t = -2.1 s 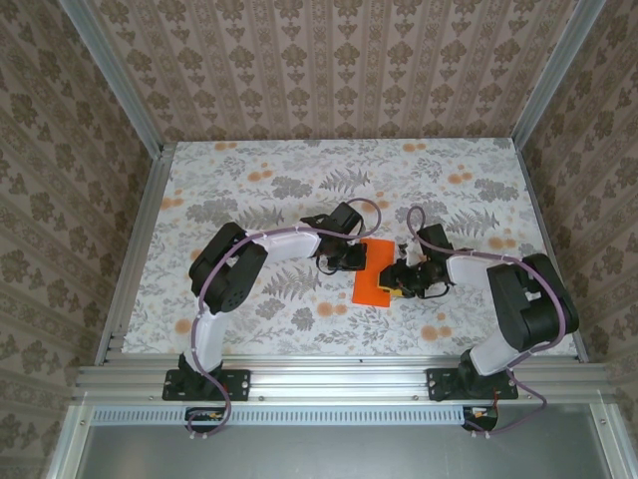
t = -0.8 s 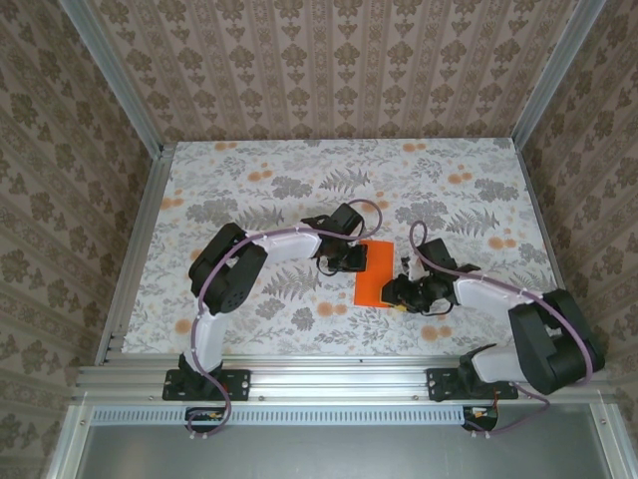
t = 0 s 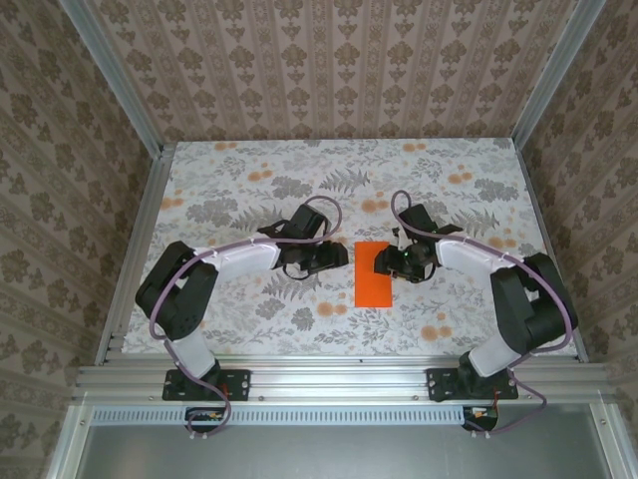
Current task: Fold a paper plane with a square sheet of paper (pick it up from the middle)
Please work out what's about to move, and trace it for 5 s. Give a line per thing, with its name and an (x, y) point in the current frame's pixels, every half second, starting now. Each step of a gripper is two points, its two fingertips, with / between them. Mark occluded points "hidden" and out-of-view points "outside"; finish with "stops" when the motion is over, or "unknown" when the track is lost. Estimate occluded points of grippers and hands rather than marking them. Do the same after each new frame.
robot's left gripper: (330, 265)/(344, 261) (331, 267)/(346, 263) (336, 270)/(350, 265) (344, 273)/(355, 267) (350, 275)/(360, 270) (354, 273)/(362, 269) (351, 274)/(360, 270) (354, 275)/(363, 270) (351, 276)/(362, 271) (351, 284)/(364, 279) (355, 285)/(366, 280)

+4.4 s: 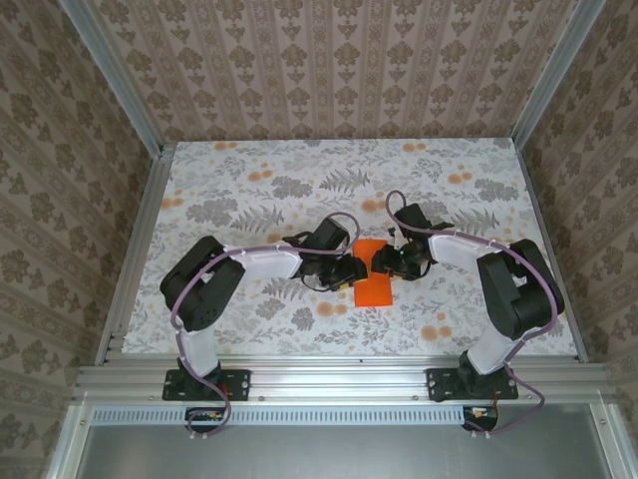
orange folded paper: (372, 273) (373, 273) (373, 273) (374, 272) (374, 272) (376, 270) (368, 269) (364, 268) (362, 270) (351, 275) (343, 280)
robot's left gripper: (351, 283)/(364, 278) (354, 285)/(366, 280) (357, 282)/(368, 277) (359, 280)/(368, 275) (359, 275)/(366, 270) (364, 268)/(365, 268) (353, 269)/(353, 268) (352, 267)/(353, 267) (354, 266)/(354, 266) (346, 258)/(347, 258) (337, 275)/(337, 275)
robot's right gripper: (375, 271)/(389, 275) (374, 271)/(389, 275) (375, 271)/(389, 275) (376, 270)/(390, 274) (380, 265)/(396, 270) (385, 273)/(400, 278) (385, 274)/(398, 279) (371, 276)/(384, 281) (364, 274)/(370, 279) (354, 269)/(360, 274) (362, 283)/(376, 291)

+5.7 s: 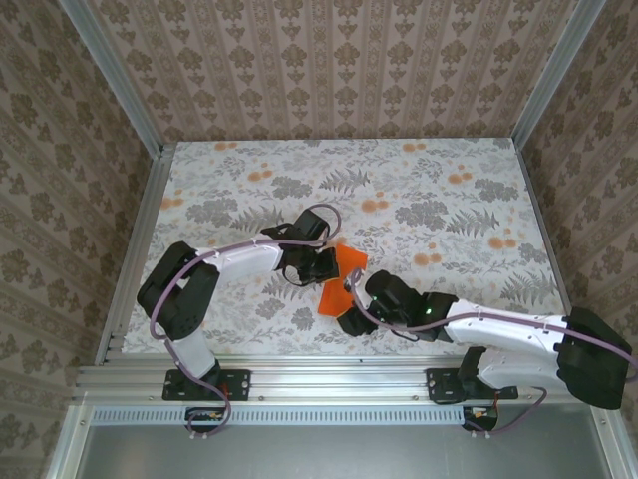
robot's left gripper: (335, 277)/(335, 277) (335, 276)/(336, 276) (336, 275)/(336, 275) (336, 275)/(337, 274) (337, 275)/(338, 275) (337, 274)/(338, 274) (337, 274)/(337, 274) (336, 275)/(337, 275) (328, 277)/(340, 273) (309, 276)/(316, 274) (324, 298)/(325, 298)
robot's right gripper: (339, 317)/(353, 304) (328, 312)/(342, 297) (335, 303)/(342, 297) (340, 295)/(340, 295) (341, 296)/(342, 295) (333, 308)/(349, 293) (338, 302)/(345, 295) (340, 298)/(342, 295) stops

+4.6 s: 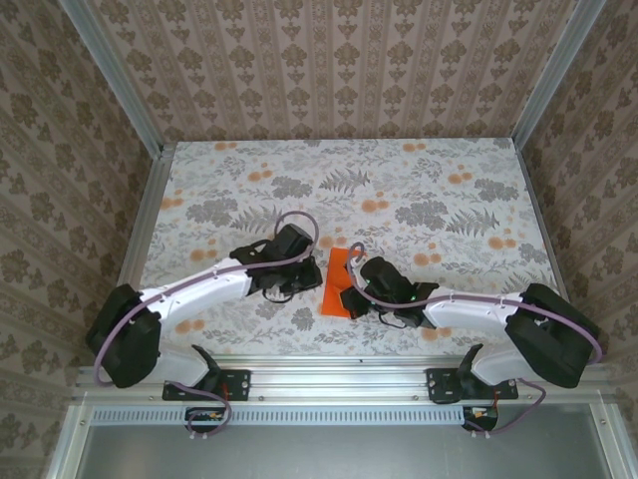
robot's left gripper: (314, 281)/(318, 280) (325, 299)/(326, 299) (332, 302)/(332, 302) stops
robot's right gripper: (341, 296)/(341, 296) (342, 299)/(343, 299) (343, 298)/(344, 298) (343, 297)/(343, 297) (343, 298)/(343, 298) (353, 294)/(353, 293) (356, 290)/(356, 290) stops

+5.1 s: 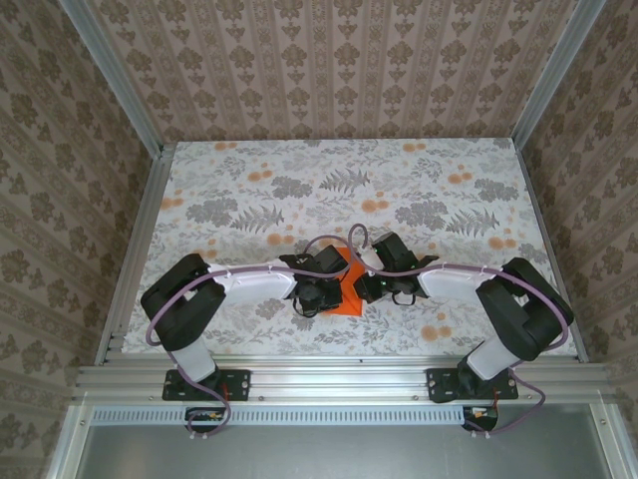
robot's left gripper: (331, 305)/(331, 305) (330, 305)/(331, 305) (330, 305)/(331, 305) (330, 305)/(331, 305) (330, 305)/(331, 305) (335, 287)/(338, 285) (345, 279)/(347, 277) (344, 285)/(346, 284) stops
robot's right gripper: (356, 289)/(357, 289) (356, 289)/(358, 288) (356, 289)/(358, 288) (357, 288)/(358, 288) (357, 289)/(359, 288) (357, 289)/(359, 288) (357, 289)/(359, 288) (357, 289)/(359, 288) (354, 290)/(360, 287) (351, 289)/(353, 289) (350, 304)/(352, 305)

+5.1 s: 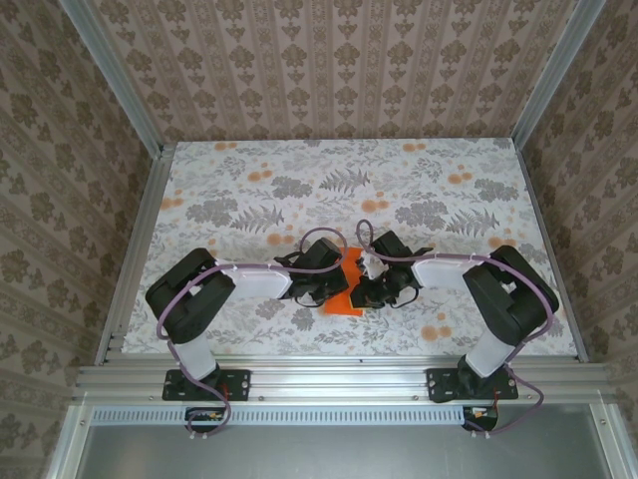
robot's left gripper: (342, 287)/(343, 286) (342, 287)/(343, 286) (342, 287)/(343, 287) (343, 288)/(344, 287) (344, 288)/(344, 287) (344, 288)/(344, 287) (334, 283)/(336, 282) (318, 273)/(320, 271) (332, 272)/(334, 271) (339, 283)/(340, 283) (339, 283)/(340, 283)

